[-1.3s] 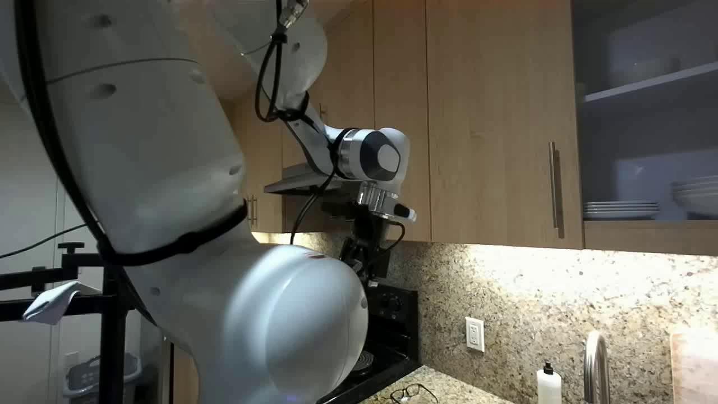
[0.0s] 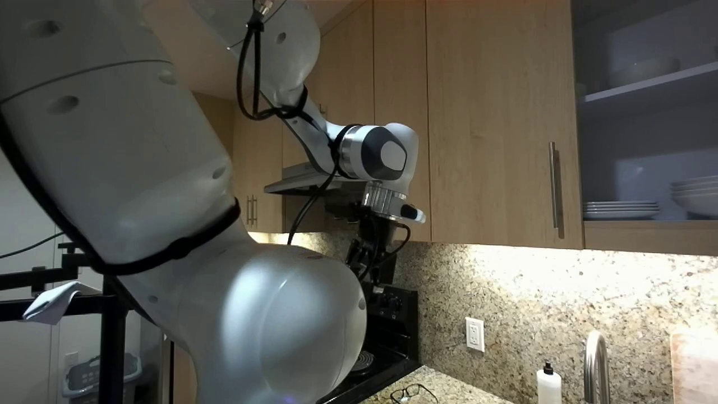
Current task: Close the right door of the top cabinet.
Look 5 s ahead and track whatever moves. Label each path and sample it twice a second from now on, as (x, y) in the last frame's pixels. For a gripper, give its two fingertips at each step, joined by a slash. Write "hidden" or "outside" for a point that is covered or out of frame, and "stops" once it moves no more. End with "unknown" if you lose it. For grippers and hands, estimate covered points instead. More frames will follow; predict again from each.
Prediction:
gripper: (370, 304)/(351, 290) (369, 310)/(355, 293) (370, 286)/(365, 272) (377, 275)/(381, 264) (389, 253)/(396, 243) (398, 228)/(404, 219) (401, 234)/(404, 226) (400, 236)/(403, 228) (400, 236)/(403, 228) (402, 235)/(405, 227) (436, 212)/(442, 204)

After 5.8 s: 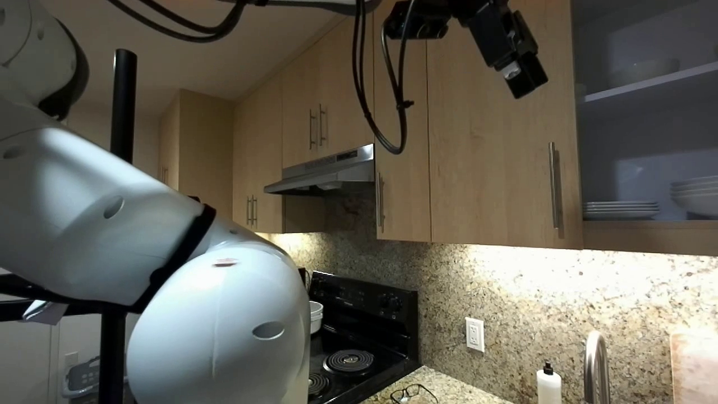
gripper: (527, 95)/(542, 86) outside outside outside outside outside outside outside (705, 10)/outside outside outside

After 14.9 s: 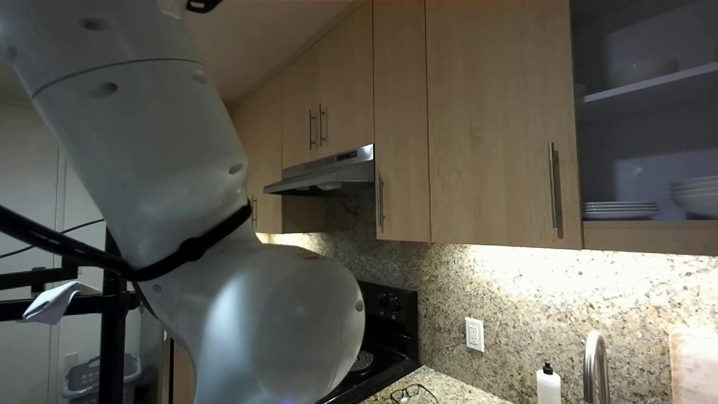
wooden cabinet door with metal handle: hidden hidden hidden hidden hidden hidden hidden (663, 134) (650, 132) stops
gripper: outside outside outside outside outside outside outside (663, 40)/(617, 23) (604, 77)/(565, 64) (590, 97)/(551, 87) (597, 93)/(555, 87)

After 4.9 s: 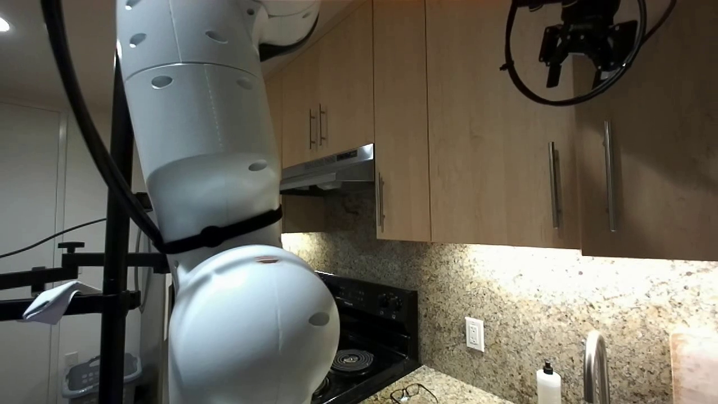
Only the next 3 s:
gripper: (595, 95)/(554, 89) (610, 77)/(564, 77) (595, 73)/(547, 80) (582, 88)/(533, 99) (570, 138)/(523, 144) (566, 178)/(521, 180) (563, 188)/(519, 189)

